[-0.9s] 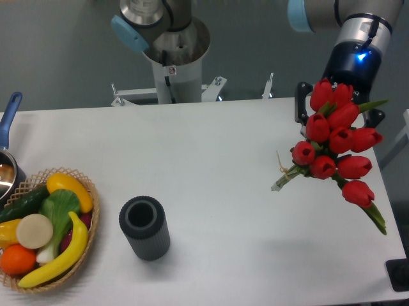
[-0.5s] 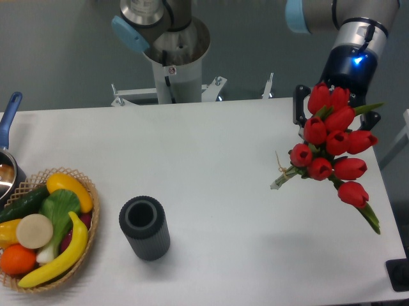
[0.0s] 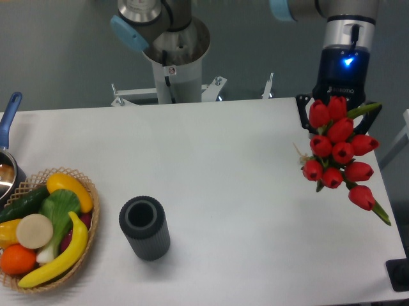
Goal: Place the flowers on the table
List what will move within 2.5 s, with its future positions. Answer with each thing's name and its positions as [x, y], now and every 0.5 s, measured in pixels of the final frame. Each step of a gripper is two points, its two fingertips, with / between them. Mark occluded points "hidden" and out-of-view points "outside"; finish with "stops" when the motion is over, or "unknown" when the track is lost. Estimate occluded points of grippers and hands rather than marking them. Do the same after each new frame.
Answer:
red tulip bouquet: [337, 152] [318, 174] [294, 196] [281, 208] [261, 215] [249, 214]
gripper: [341, 157]/[315, 153] [328, 167]/[306, 167] [306, 190]/[286, 187] [298, 198]/[280, 194] [281, 218]/[260, 211] [293, 213]/[257, 203]

